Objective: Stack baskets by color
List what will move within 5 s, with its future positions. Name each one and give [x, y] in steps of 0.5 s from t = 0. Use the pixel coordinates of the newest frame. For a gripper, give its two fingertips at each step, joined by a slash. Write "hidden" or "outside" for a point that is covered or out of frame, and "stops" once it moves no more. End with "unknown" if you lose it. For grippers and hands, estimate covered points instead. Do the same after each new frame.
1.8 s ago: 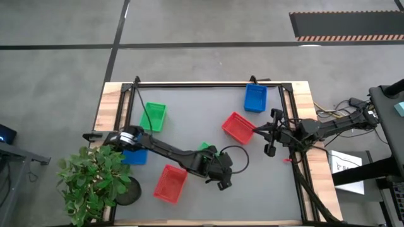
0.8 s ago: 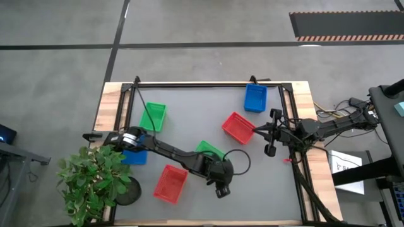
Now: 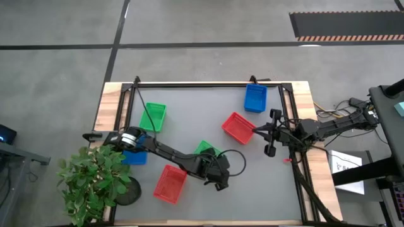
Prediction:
green basket: [205, 157] [211, 157] [216, 156] [199, 147] [176, 130] [162, 120] [155, 115] [153, 112] [154, 114] stops
robot's left gripper: [222, 163]/[225, 171] [222, 166]/[223, 169] [221, 170]/[221, 170] [197, 161]/[197, 161] [177, 144]/[177, 144] [164, 134]/[164, 134] [158, 127]/[158, 127] [158, 124]/[158, 124] [156, 121]/[157, 125] [159, 125]/[161, 130] [168, 120]/[172, 124]

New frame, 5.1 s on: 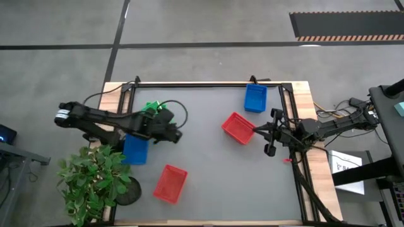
robot's left gripper: [171, 119]/[175, 122] [162, 112]/[167, 114] [159, 110]/[165, 111] [161, 112]/[162, 112] [160, 108]/[160, 108] [158, 113]/[159, 113] [159, 117]/[164, 120] [163, 139]/[168, 142] [144, 146]/[150, 148] [140, 149]/[146, 151] [144, 150]/[144, 151]

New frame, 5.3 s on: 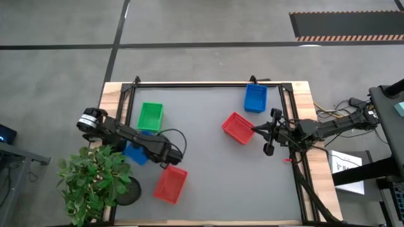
blue basket: [140, 148] [194, 138] [217, 166] [216, 172] [215, 177] [215, 180] [214, 177] [215, 163] [224, 128] [240, 102] [231, 117]
robot's left gripper: [150, 154]/[150, 154] [192, 150]/[192, 150] [207, 176]/[207, 176] [201, 193]/[201, 193] [204, 185]/[204, 185] [205, 181]/[205, 181] [206, 178]/[205, 178] [208, 156]/[204, 162] [201, 135]/[199, 142] [200, 133]/[199, 140] [201, 141]/[200, 149]
robot's right gripper: [251, 129]/[251, 129] [246, 136]/[246, 136] [245, 151]/[244, 147] [243, 167]/[238, 159] [234, 173]/[228, 167] [231, 176]/[227, 174] [226, 178]/[226, 177] [224, 167]/[224, 167] [227, 143]/[227, 143] [241, 106]/[241, 106] [234, 116]/[234, 116]

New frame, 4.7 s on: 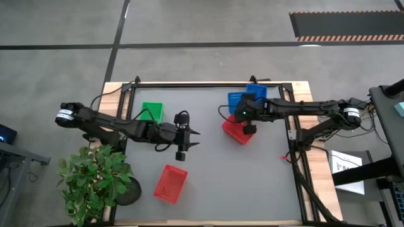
blue basket: [243, 103] [223, 126] [219, 161] [217, 158] [217, 157] [217, 157] [217, 156] [217, 156] [217, 154] [229, 135] [247, 104]
robot's left gripper: [200, 134]/[199, 142] [203, 141]/[202, 149] [204, 141]/[203, 149] [203, 141]/[202, 149] [203, 141]/[201, 149] [202, 143]/[200, 150] [199, 144]/[198, 152] [198, 143]/[197, 151] [198, 143]/[197, 151] [199, 143]/[198, 150] [200, 141]/[199, 148]
robot's right gripper: [240, 112]/[240, 112] [229, 136]/[229, 136] [229, 167]/[229, 167] [226, 163]/[223, 162] [226, 160]/[224, 154] [216, 180]/[215, 173] [216, 185]/[217, 179] [214, 176]/[215, 170] [213, 172]/[213, 172] [230, 152]/[230, 152] [244, 116]/[244, 116]

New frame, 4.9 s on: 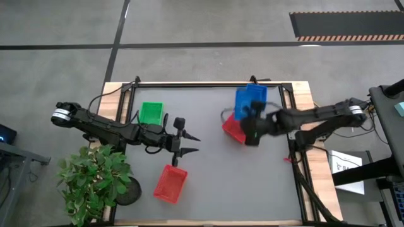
blue basket: [246, 105] [250, 101] [254, 98] stops
robot's left gripper: [200, 141]/[199, 149] [200, 140]/[199, 148] [200, 140]/[199, 148] [200, 139]/[199, 147] [200, 139]/[199, 147] [200, 139]/[199, 147] [200, 139]/[199, 147] [199, 139]/[198, 147] [202, 141]/[202, 149] [192, 157]/[194, 163] [159, 171]/[163, 176]
robot's right gripper: [243, 121]/[243, 121] [250, 110]/[250, 110] [251, 108]/[251, 108] [251, 105]/[251, 105] [252, 102]/[252, 101] [252, 101]/[254, 98] [252, 102]/[252, 102] [240, 117]/[240, 114] [237, 140]/[237, 137] stops

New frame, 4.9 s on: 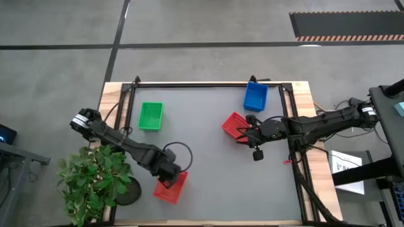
red basket: [170, 184] [171, 184] [173, 184] [183, 176] [195, 164] [200, 153] [201, 151] [201, 151] [202, 149] [210, 143] [216, 137]
robot's left gripper: [160, 171]/[165, 176] [161, 173]/[165, 177] [166, 174]/[167, 175] [191, 168]/[191, 168] [200, 151]/[200, 151] [206, 140]/[206, 141] [206, 136]/[206, 141] [204, 138]/[203, 143] [201, 138]/[200, 143] [201, 138]/[200, 143] [198, 135]/[198, 141]
robot's right gripper: [236, 142]/[236, 139] [236, 142]/[236, 140] [237, 143]/[236, 140] [235, 143]/[234, 141] [234, 148]/[233, 140] [234, 148]/[233, 140] [228, 152]/[227, 144] [221, 154]/[217, 148] [215, 155]/[211, 151] [214, 154]/[214, 154] [227, 147]/[227, 147]

